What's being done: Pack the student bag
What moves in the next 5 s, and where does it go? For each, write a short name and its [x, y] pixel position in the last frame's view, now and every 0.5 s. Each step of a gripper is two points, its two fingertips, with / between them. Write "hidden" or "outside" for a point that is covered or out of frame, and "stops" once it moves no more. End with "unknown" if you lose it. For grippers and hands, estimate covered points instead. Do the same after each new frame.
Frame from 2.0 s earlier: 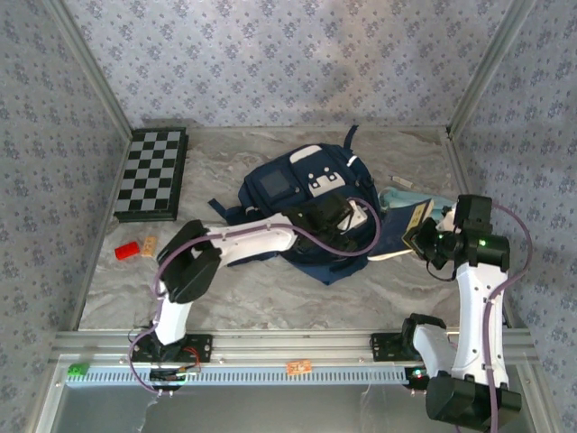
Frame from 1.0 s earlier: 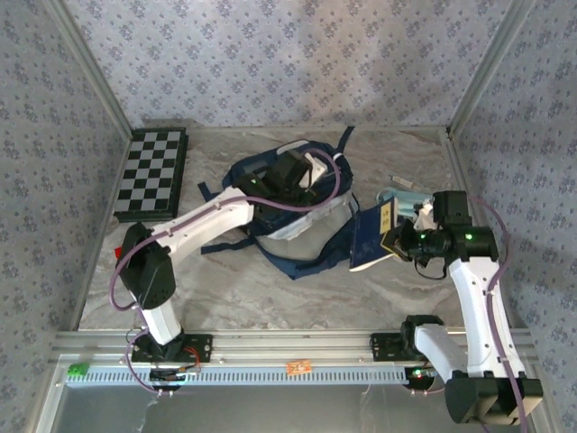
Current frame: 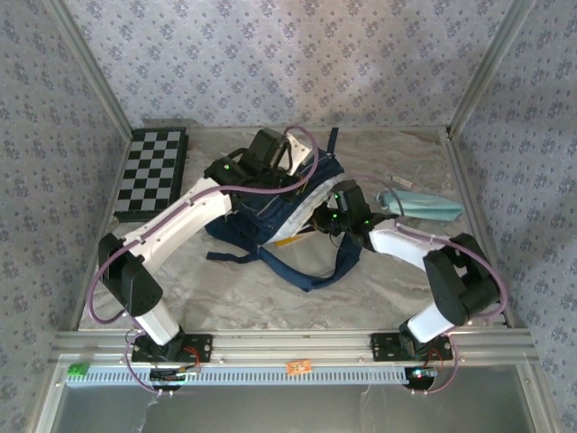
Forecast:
robot's left gripper: [302, 181]/[302, 181] [299, 184]/[300, 184] [300, 187]/[300, 187] [302, 207]/[303, 207] [269, 227]/[285, 226] [244, 244]/[258, 235] [235, 241]/[245, 233] [229, 246]/[237, 238] [235, 243]/[240, 237] [239, 240]/[245, 234] [249, 237]/[259, 228]
robot's right gripper: [302, 214]/[306, 217] [308, 225]/[319, 231] [308, 230]/[311, 232] [338, 231]/[350, 236] [337, 252]/[352, 257] [321, 263]/[336, 267] [320, 262]/[335, 266] [319, 262]/[335, 266] [318, 262]/[334, 267] [309, 253]/[325, 257] [308, 251]/[325, 256]

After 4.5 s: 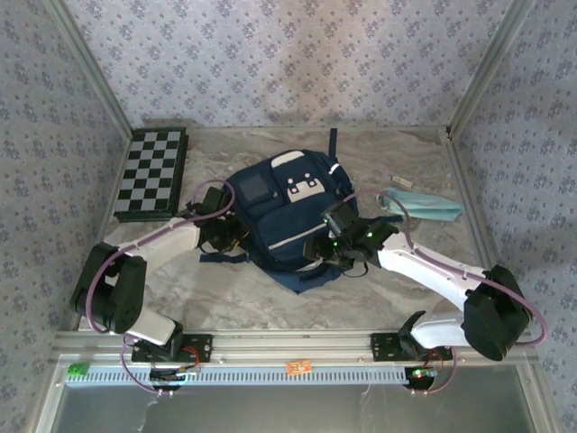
navy blue backpack: [291, 216] [291, 216] [293, 213] [294, 205] [277, 197] [272, 193] stops
robot's left gripper: [239, 240]/[245, 234] [249, 237]/[259, 228] [264, 233]/[270, 227] [270, 207]/[270, 207] [259, 199]/[259, 199] [258, 195]/[258, 195] [260, 194]/[261, 194] [261, 194]/[261, 194] [260, 193]/[260, 193] [261, 196]/[263, 192] [242, 248]/[247, 232]
robot's right gripper: [309, 252]/[325, 257] [308, 251]/[325, 256] [309, 253]/[326, 257] [301, 250]/[318, 253] [293, 253]/[308, 254] [300, 249]/[317, 247] [259, 242]/[271, 241] [261, 237]/[270, 237] [268, 235]/[268, 235] [274, 244]/[274, 244] [273, 248]/[273, 248]

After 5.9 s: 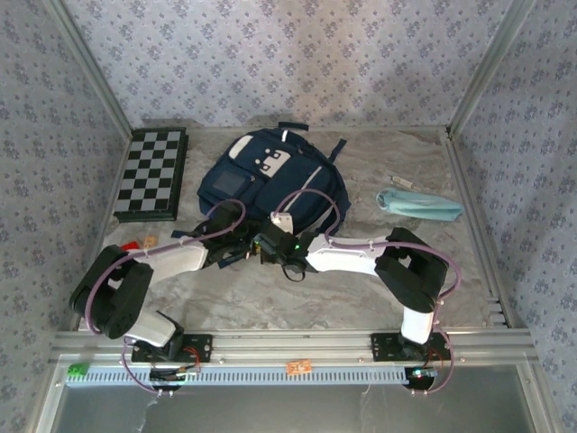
navy blue backpack: [273, 189] [273, 189] [261, 188] [266, 189] [269, 190] [269, 190] [269, 190] [269, 190] [266, 190] stops
robot's left gripper: [261, 242]/[263, 231] [266, 237]/[266, 237] [242, 231]/[242, 231] [253, 235]/[253, 235] [259, 236]/[259, 236] [259, 236]/[259, 236] [260, 236]/[260, 236] [259, 235]/[259, 235] [253, 231]/[253, 231] [251, 227]/[251, 227] [250, 225]/[250, 225]
robot's right gripper: [273, 247]/[273, 247] [275, 246]/[275, 246] [307, 245]/[307, 245] [270, 244]/[275, 243] [266, 248]/[279, 248] [265, 258]/[278, 257] [265, 249]/[280, 246] [273, 244]/[280, 243] [286, 245]/[286, 245] [309, 247]/[310, 247] [306, 243]/[306, 243]

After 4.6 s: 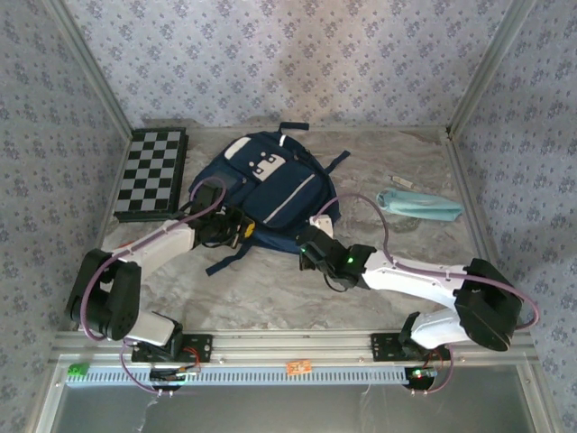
navy blue backpack: [264, 189] [263, 188] [263, 188] [263, 188] [262, 188] [255, 192] [250, 194] stops
robot's left gripper: [252, 227]/[252, 227] [249, 224]/[251, 221] [261, 248]/[268, 235] [278, 240]/[283, 227] [281, 239]/[281, 238] [240, 242]/[240, 242] [239, 240]/[239, 240] [239, 240]/[239, 240] [237, 240]/[237, 240] [231, 237]/[231, 237] [228, 229]/[228, 229]
robot's right gripper: [309, 248]/[309, 248] [304, 242]/[304, 242] [302, 242]/[303, 242] [303, 243]/[303, 243] [306, 243]/[306, 243] [316, 250]/[317, 250] [268, 244]/[278, 240] [260, 241]/[274, 232] [260, 240]/[265, 236] [276, 234]/[276, 234] [275, 249]/[276, 249]

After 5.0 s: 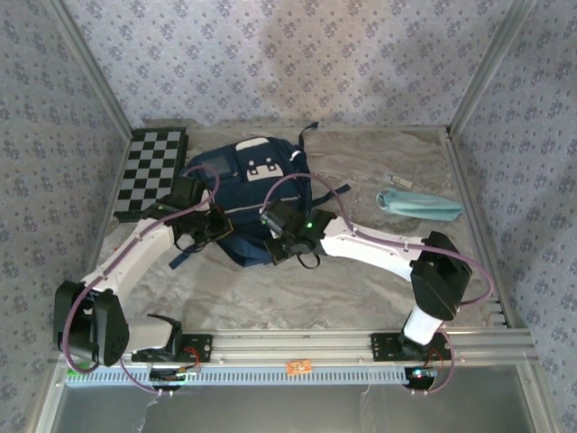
robot's left gripper: [228, 229]/[228, 229] [218, 222]/[218, 222] [225, 238]/[236, 226] [236, 248]/[242, 235] [247, 242]/[249, 237] [241, 228]/[241, 228] [233, 225]/[233, 225] [233, 226]/[233, 226] [233, 225]/[233, 225] stops
robot's right gripper: [276, 248]/[276, 248] [260, 232]/[260, 232] [279, 236]/[288, 234] [281, 237]/[293, 235] [284, 242]/[295, 240] [259, 241]/[274, 236] [249, 254]/[254, 250] [251, 228]/[263, 223] [242, 234]/[252, 231] [240, 228]/[246, 226] [254, 225]/[254, 225]

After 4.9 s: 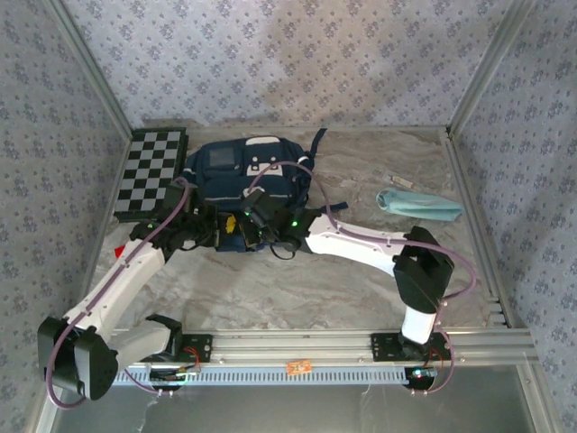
robot's left gripper: [232, 222]/[232, 222] [219, 211]/[219, 211] [236, 246]/[238, 233] [245, 241]/[246, 238] [241, 239]/[241, 239] [240, 240]/[240, 240] [225, 236]/[225, 236] [214, 223]/[214, 223] [201, 209]/[208, 197] [239, 251]/[244, 236] [244, 234]/[244, 234]
robot's right gripper: [249, 226]/[249, 226] [286, 230]/[286, 230] [263, 241]/[263, 241] [262, 244]/[262, 244] [257, 246]/[260, 246] [258, 249]/[258, 249] [266, 243]/[267, 243] [286, 238]/[286, 238] [260, 245]/[261, 245] stops

